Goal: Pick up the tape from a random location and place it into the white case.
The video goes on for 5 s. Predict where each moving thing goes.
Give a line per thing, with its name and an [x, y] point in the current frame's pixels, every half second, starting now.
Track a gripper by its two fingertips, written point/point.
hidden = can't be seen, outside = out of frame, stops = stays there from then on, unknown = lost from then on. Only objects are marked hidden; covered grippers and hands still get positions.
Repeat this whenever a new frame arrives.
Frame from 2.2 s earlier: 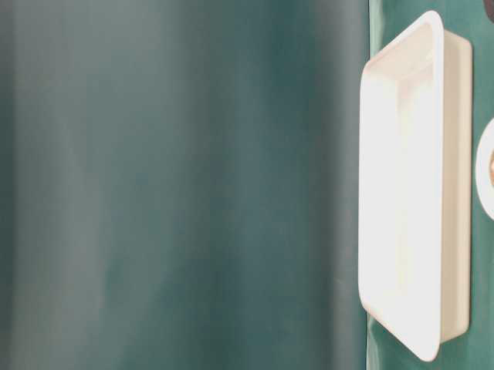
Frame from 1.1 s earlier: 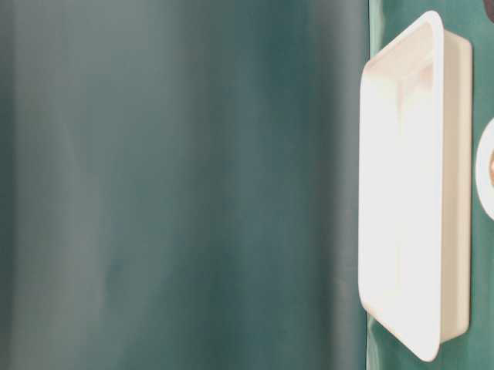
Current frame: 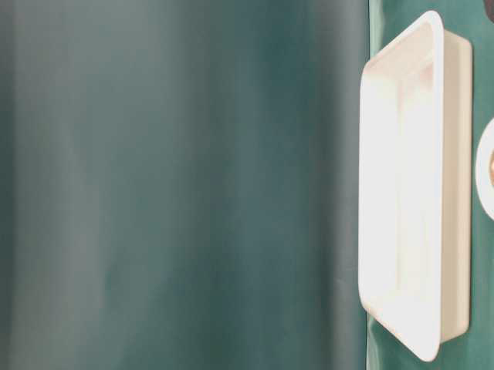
left gripper: outside [100, 240]/[127, 230] [122, 164]/[143, 171] [171, 113]/[183, 130] [271, 133]/[264, 148] [289, 141]/[280, 157] [305, 142]/[296, 157] [358, 130]/[351, 139] [426, 130]/[415, 138] [492, 138]/[480, 149] [492, 170]/[492, 175]

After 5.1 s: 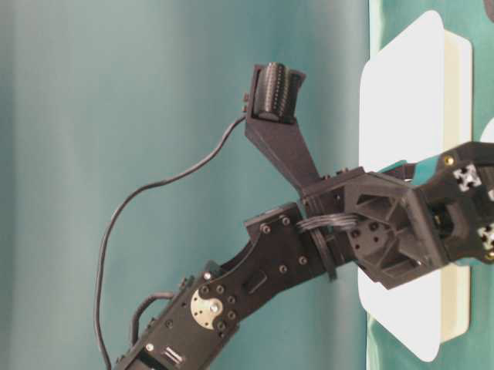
white tape roll: [489, 169] [489, 172] [482, 180] [397, 182] [263, 190] [227, 194] [238, 192] [257, 189] [276, 186] [283, 188] [283, 189]
left gripper: [492, 173]/[492, 177] [492, 177]/[492, 180] [492, 180]/[492, 183] [414, 172]/[410, 176] [274, 180]/[266, 185] [235, 185]/[228, 191] [247, 181]/[240, 188] [267, 177]/[260, 184] [287, 172]/[279, 180] [294, 172]/[287, 182] [294, 173]/[286, 183]

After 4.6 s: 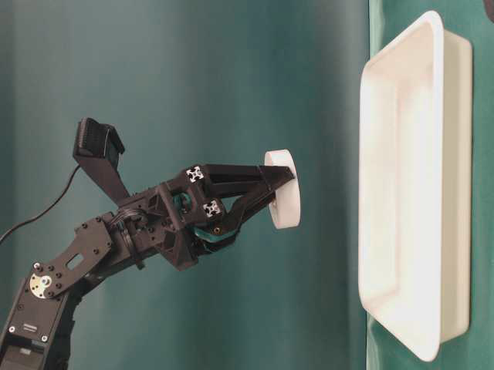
white tape roll: [283, 189] [283, 189] [283, 190] [284, 190] [285, 190] [318, 188] [388, 191] [398, 193] [415, 189] stops
left gripper: [293, 173]/[286, 183] [294, 173]/[286, 183] [294, 174]/[287, 184] [295, 176]/[288, 185] [295, 176]/[289, 185] [331, 173]/[322, 183] [404, 176]/[393, 185] [417, 178]/[404, 187] [426, 177]/[408, 185] [342, 180]/[327, 195] [271, 185]/[262, 205]

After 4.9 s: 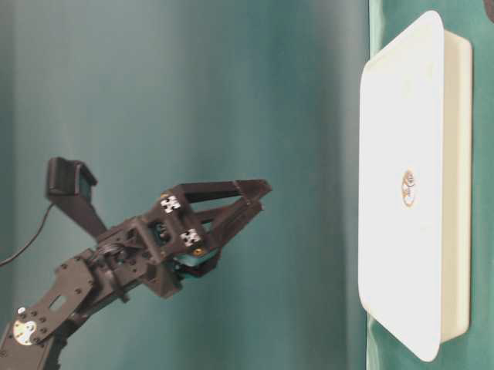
left gripper: [270, 187]/[262, 207] [275, 178]/[266, 195] [289, 168]/[282, 174] outside outside outside outside outside outside outside outside

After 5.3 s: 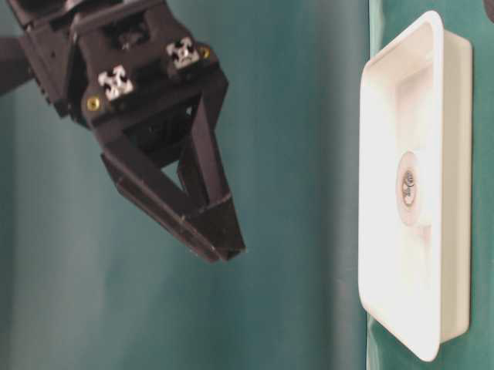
right gripper: [237, 254]/[216, 259] [282, 245]/[262, 251] [303, 232]/[281, 240] [302, 234]/[280, 241] [319, 236]/[298, 243] [417, 249]/[398, 249] [490, 238]/[482, 237] [492, 227]/[492, 227] [492, 227]/[492, 227] [492, 224]/[492, 224] [476, 222]/[467, 219]

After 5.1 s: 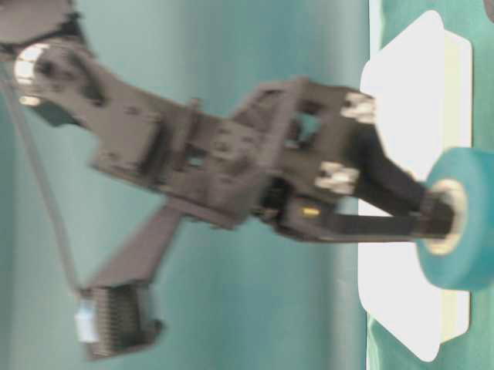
teal tape roll: [462, 219] [326, 206] [290, 193] [289, 193] [286, 193] [283, 194] [267, 184] [264, 165] [278, 149] [273, 85] [270, 87]
right gripper: [471, 222]/[459, 218] [334, 211]/[319, 208] [298, 203]/[284, 201] [297, 203]/[283, 200] [293, 201]/[281, 199] [288, 199]/[278, 197] [271, 184]/[265, 182] [268, 163]/[262, 163] [282, 149]/[277, 149] [277, 86]/[272, 85] [274, 88]/[269, 86]

